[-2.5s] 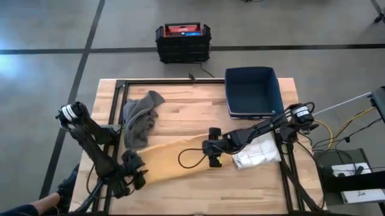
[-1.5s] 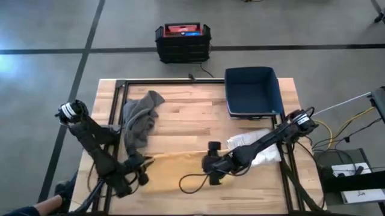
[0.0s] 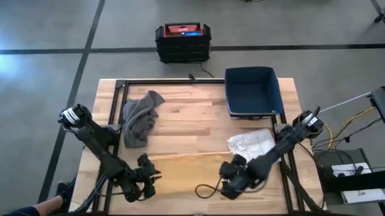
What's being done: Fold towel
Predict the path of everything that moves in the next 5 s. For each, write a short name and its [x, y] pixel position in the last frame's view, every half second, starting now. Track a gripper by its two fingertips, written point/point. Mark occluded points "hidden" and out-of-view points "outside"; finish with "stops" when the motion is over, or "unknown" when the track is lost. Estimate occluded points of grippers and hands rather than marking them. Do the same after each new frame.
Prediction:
yellow towel: [186, 173] [183, 176] [182, 176] [182, 178] [182, 179] [182, 179] [182, 179] [180, 179] [176, 178] [175, 177] [179, 176]
left gripper: [161, 172]/[162, 176] [147, 181]/[147, 185] [173, 172]/[174, 176] [177, 175]/[178, 180] [176, 176]/[177, 181] [182, 178]/[182, 182] [185, 174]/[185, 179] [186, 173]/[186, 178] [183, 174]/[183, 179] [179, 176]/[180, 180] [184, 174]/[184, 179]
right gripper: [223, 172]/[221, 178] [233, 180]/[230, 187] [227, 178]/[226, 184] [232, 178]/[229, 183] [223, 176]/[219, 179] [223, 175]/[218, 179] [223, 174]/[218, 177] [216, 175]/[214, 177] [206, 173]/[204, 175] [203, 168]/[202, 169] [208, 167]/[207, 169]

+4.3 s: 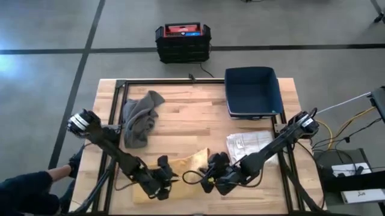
yellow towel: [174, 178] [177, 177] [181, 173] [177, 172] [173, 172] [170, 172] [168, 172] [159, 173] [151, 175] stops
left gripper: [179, 176]/[179, 180] [179, 176]/[180, 180] [190, 172]/[189, 176] [180, 174]/[180, 178] [166, 176]/[167, 180] [163, 174]/[164, 179] [161, 173]/[161, 178] [145, 176]/[146, 181] [148, 177]/[149, 181] [146, 176]/[147, 180] [141, 175]/[142, 179]
right gripper: [200, 168]/[199, 170] [208, 167]/[207, 169] [207, 167]/[206, 169] [202, 166]/[201, 168] [197, 164]/[196, 166] [184, 166]/[183, 168] [171, 169]/[171, 170] [164, 169]/[164, 170] [150, 175]/[150, 177] [147, 174]/[147, 176] [145, 173]/[145, 175]

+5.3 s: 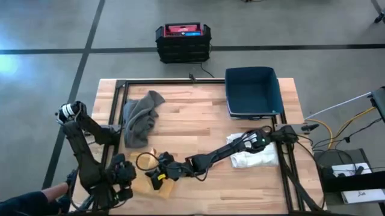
yellow towel: [151, 174] [150, 174] [149, 175] [149, 175] [149, 175] [149, 176] [150, 177] [159, 175] [170, 171] [178, 169] [177, 171]
left gripper: [136, 175]/[136, 178] [145, 178]/[144, 182] [154, 181]/[155, 186] [151, 173]/[152, 178] [135, 178]/[136, 182] [139, 180]/[140, 185] [134, 181]/[135, 186] [141, 179]/[142, 184] [153, 175]/[153, 180] [160, 172]/[160, 176] [155, 172]/[156, 176]
right gripper: [145, 173]/[145, 175] [143, 173]/[143, 175] [142, 172]/[142, 174] [142, 171]/[141, 175] [143, 170]/[139, 179] [153, 174]/[153, 185] [162, 181]/[162, 186] [170, 181]/[170, 185] [177, 181]/[177, 185] [183, 179]/[183, 184] [186, 173]/[186, 180]

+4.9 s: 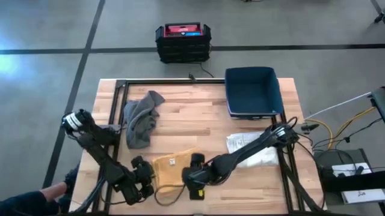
yellow towel: [177, 171] [177, 172] [176, 172] [174, 173] [172, 174] [171, 174] [175, 170] [198, 156] [227, 149] [245, 148] [251, 148]
left gripper: [155, 172]/[155, 176] [156, 172]/[158, 176] [157, 172]/[158, 176] [158, 172]/[159, 176] [160, 173]/[161, 178] stops
right gripper: [183, 175]/[183, 181] [198, 166]/[197, 175] [197, 160]/[193, 172] [195, 162]/[189, 173] [190, 165]/[186, 173] [185, 172]/[183, 174] [191, 166]/[189, 167] [206, 152]/[205, 154] [227, 147]/[226, 149] [243, 147]/[241, 149] [248, 147]/[246, 150]

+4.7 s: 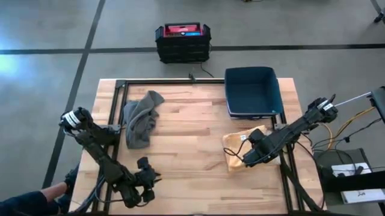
yellow towel: [248, 148] [252, 149] [256, 149] stops
gray towel: [141, 119] [141, 119] [141, 119] [141, 119] [141, 119] [141, 119] [141, 119] [142, 119] [154, 130] [160, 140] [167, 149]
left gripper: [161, 174]/[162, 179] [161, 174]/[162, 179] [161, 174]/[162, 179] [161, 174]/[162, 179] [161, 174]/[162, 179] [150, 131]/[155, 139] [148, 119]/[149, 128] [147, 124]/[148, 127] [163, 148]/[164, 150] [166, 158]/[168, 163] [169, 168]/[173, 175]
right gripper: [247, 148]/[245, 149] [249, 147]/[247, 151] [251, 146]/[248, 153] [246, 150]/[242, 159] [210, 169]/[208, 181] [188, 178]/[188, 190] [191, 172]/[190, 186] [191, 172]/[191, 184] [195, 172]/[195, 184] [189, 160]/[189, 171] [182, 148]/[182, 158]

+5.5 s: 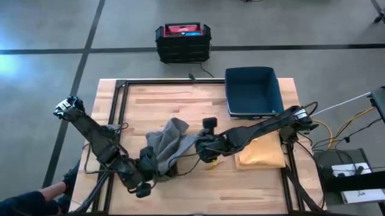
gray towel: [169, 147] [181, 160] [184, 163] [184, 163] [181, 159] [183, 162] [185, 163] [183, 162] [180, 161] [180, 156] [179, 155]
left gripper: [161, 166]/[165, 176] [173, 178]/[171, 185] [155, 169]/[156, 180] [157, 174]/[157, 178] [146, 171]/[147, 174] [150, 165]/[152, 174] [146, 172]/[148, 180] [137, 185]/[138, 189] [145, 169]/[148, 177] [150, 159]/[152, 164] [148, 165]/[150, 172]
right gripper: [197, 139]/[197, 142] [214, 168]/[214, 171] [215, 169]/[215, 177] [199, 172]/[200, 182] [206, 172]/[207, 175] [193, 164]/[195, 173] [187, 152]/[189, 159] [189, 135]/[190, 141] [187, 147]/[188, 156] [191, 159]/[193, 169] [190, 151]/[191, 160]

